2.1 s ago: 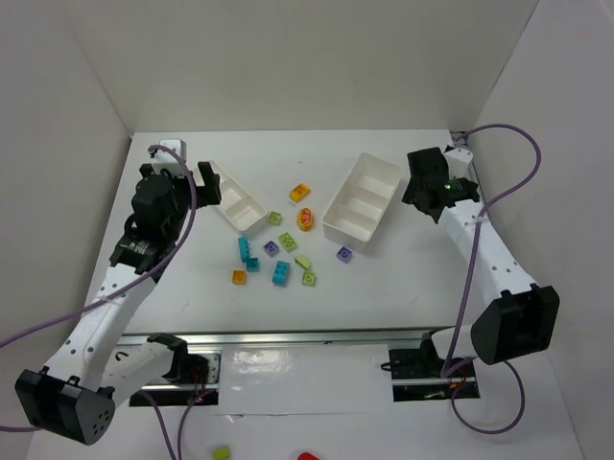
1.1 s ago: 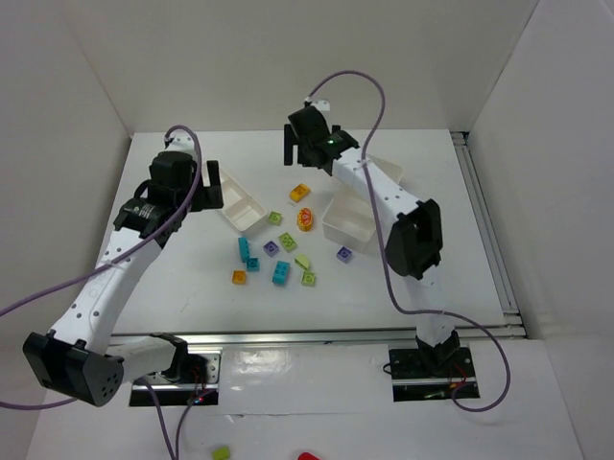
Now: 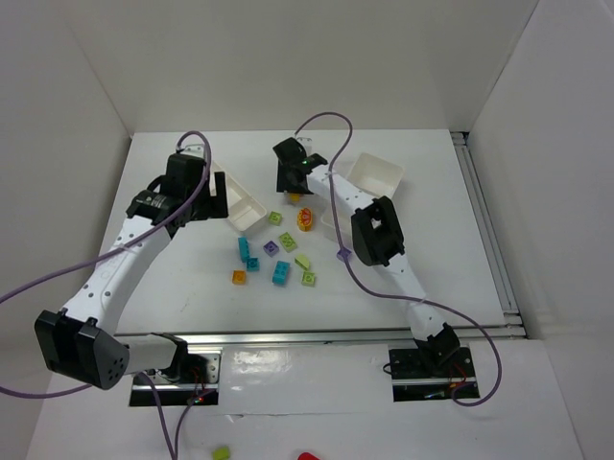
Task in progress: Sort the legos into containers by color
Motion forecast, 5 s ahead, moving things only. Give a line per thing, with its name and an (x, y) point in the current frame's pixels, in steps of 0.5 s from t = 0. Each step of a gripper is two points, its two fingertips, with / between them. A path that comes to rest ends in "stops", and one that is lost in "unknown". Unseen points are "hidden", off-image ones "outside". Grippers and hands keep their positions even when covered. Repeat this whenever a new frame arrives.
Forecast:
yellow-orange lego brick: (296, 194) (315, 175) (354, 162) (370, 175) (368, 179) (366, 183) hidden (366, 183) stops
orange oval lego with red pattern: (305, 219) (305, 219) (305, 219) (305, 220) (306, 220) (306, 220) (312, 194) (375, 170) (384, 189) stops
small orange square lego: (239, 277) (239, 277) (239, 277) (239, 277) (239, 277) (239, 277) (239, 277) (239, 277) (239, 276) (237, 274) (275, 212)
robot's left gripper: (188, 209)/(222, 207) (194, 211)/(228, 210) (218, 228)/(247, 229) (219, 234)/(248, 234) (214, 236)/(243, 235) (213, 236)/(243, 234) (215, 240)/(244, 239) (223, 264)/(251, 264) (226, 272)/(248, 271) (231, 275)/(241, 275) (276, 196)/(285, 195)
robot's right gripper: (285, 191)/(302, 192) (292, 178)/(302, 178) (371, 151)/(381, 154) (360, 160)/(382, 165) (282, 202)/(306, 197) (297, 221)/(315, 217) (306, 193)/(320, 191) (369, 163)/(388, 167) (364, 165)/(389, 171) (367, 161)/(393, 167) (377, 173)/(404, 181)

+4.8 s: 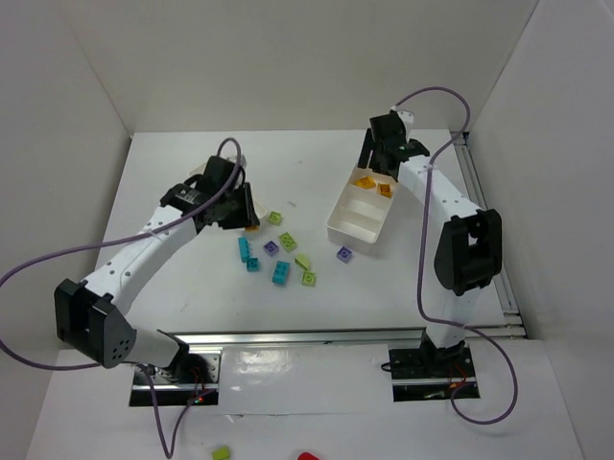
small orange square lego: (251, 225) (323, 184) (364, 171) (366, 178) (366, 180) (366, 180) (366, 180) (366, 180) hidden hidden hidden
wide teal lego brick: (281, 273) (281, 273) (281, 273) (281, 273) (281, 273) (281, 273) (281, 273) (287, 266) (329, 220) (360, 195) (365, 205)
robot's left gripper: (247, 224)/(256, 223) (332, 172)/(340, 172) (362, 169)/(369, 168) (366, 169)/(387, 166) (292, 155)/(321, 155) (201, 214)/(233, 206) (186, 213)/(217, 202) (190, 216)/(220, 205) (201, 224)/(231, 215) (226, 253)/(254, 248) (229, 260)/(257, 255)
robot's right gripper: (370, 164)/(396, 170) (407, 180)/(434, 195) (422, 198)/(448, 216) (423, 199)/(450, 217) (348, 238)/(376, 239) (271, 265)/(297, 253) (271, 272)/(295, 264) (280, 274)/(290, 270) (332, 191)/(344, 192) (355, 192)/(366, 193) (355, 195)/(375, 198)

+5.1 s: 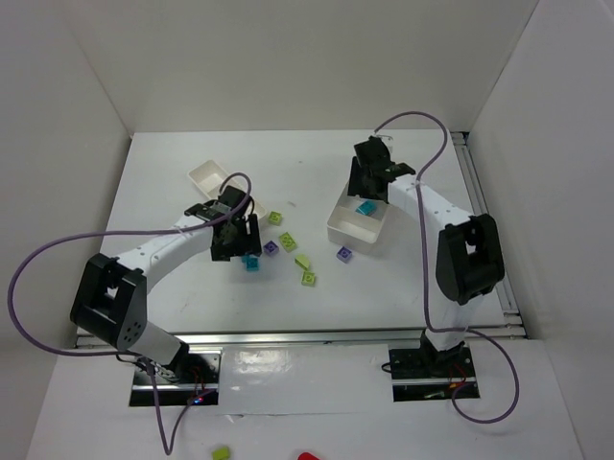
long teal lego brick: (244, 249) (244, 249) (245, 245) (319, 195) (363, 191) (366, 194) (354, 198) hidden (348, 200) stops
robot's left gripper: (230, 258)/(257, 254) (237, 255)/(256, 252) (243, 248)/(249, 247) (314, 198)/(319, 199) (361, 194)/(366, 195) (362, 198)/(367, 198) (353, 193)/(372, 196) (269, 202)/(289, 203) (232, 261)/(258, 259) (243, 267)/(258, 266) (271, 227)/(281, 227)
robot's right gripper: (356, 191)/(376, 194) (361, 190)/(382, 193) (358, 192)/(379, 194) (374, 195)/(395, 200) (411, 200)/(433, 211) (411, 207)/(433, 218) (409, 208)/(430, 218) (319, 235)/(343, 233) (298, 243)/(321, 238) (304, 235)/(328, 231) (352, 198)/(378, 201)

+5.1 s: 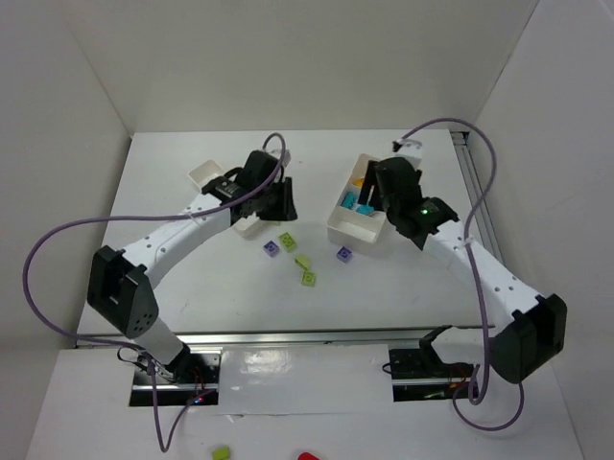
lime square lego: (275, 218) (275, 218) (275, 218) (275, 218) hidden (276, 219) (280, 217) (286, 211) (300, 199) (346, 196) (347, 230)
robot's left gripper: (283, 216)/(294, 217) (359, 195)/(368, 196) (354, 195)/(376, 199) (293, 203)/(307, 204) (270, 235)/(290, 232) (267, 221)/(287, 219) (268, 217)/(289, 217) (279, 210)/(286, 210) (290, 195)/(297, 195) (340, 185)/(354, 187) (308, 207)/(329, 209)
robot's right gripper: (366, 190)/(391, 195) (404, 192)/(430, 203) (406, 196)/(431, 207) (397, 198)/(421, 208) (383, 203)/(408, 210) (384, 202)/(409, 210) (384, 202)/(409, 210) (385, 201)/(410, 209) (386, 201)/(410, 209) (390, 206)/(415, 214) (390, 207)/(415, 215)

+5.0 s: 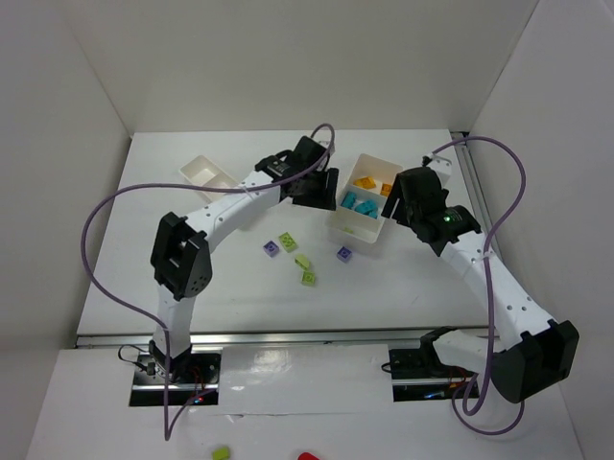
lime rectangular lego: (287, 241) (287, 241) (287, 242) (294, 240) (304, 226) (320, 219) (337, 225) stops
robot's left gripper: (313, 205)/(333, 207) (275, 241)/(297, 241) (279, 239)/(299, 238) (283, 242)/(297, 242) (298, 224)/(307, 224) (332, 188)/(341, 189) (337, 197)/(358, 200) (260, 209)/(284, 207) (253, 228)/(280, 227) (251, 237)/(278, 236) (255, 241)/(281, 241)
robot's right gripper: (390, 206)/(415, 215) (390, 209)/(415, 217) (389, 210)/(414, 218) (389, 210)/(413, 218) (389, 211)/(413, 219) (389, 211)/(414, 219) (383, 221)/(408, 227) (313, 261)/(339, 252) (298, 281)/(323, 271) (299, 279)/(312, 274) (311, 243)/(323, 240)

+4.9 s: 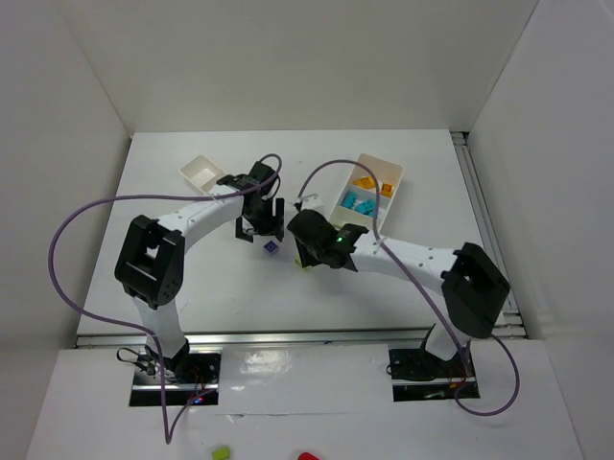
lime sloped lego: (302, 263) (302, 263) (302, 263) (302, 263) (302, 263) (302, 263) (302, 259) (308, 235) (338, 232) (353, 230) hidden
purple square lego: (272, 248) (272, 248) (272, 248) hidden (236, 214) (236, 214) (236, 214) (236, 214) hidden (236, 214) (236, 214)
robot's left gripper: (254, 241)/(280, 240) (260, 251)/(283, 251) (269, 248)/(278, 248) (245, 207)/(253, 206) (237, 201)/(262, 197) (253, 222)/(280, 220) (220, 208)/(248, 202) (223, 214)/(250, 209) (270, 237)/(295, 240) (317, 255)/(342, 266) (336, 246)/(355, 257)
robot's right gripper: (306, 254)/(318, 250) (345, 209)/(357, 209) (348, 215)/(361, 215) (349, 208)/(379, 209) (360, 206)/(390, 209) (304, 253)/(330, 242) (295, 272)/(310, 263) (313, 230)/(318, 229) (342, 215)/(356, 213) (398, 201)/(422, 207) (416, 208)/(443, 217)

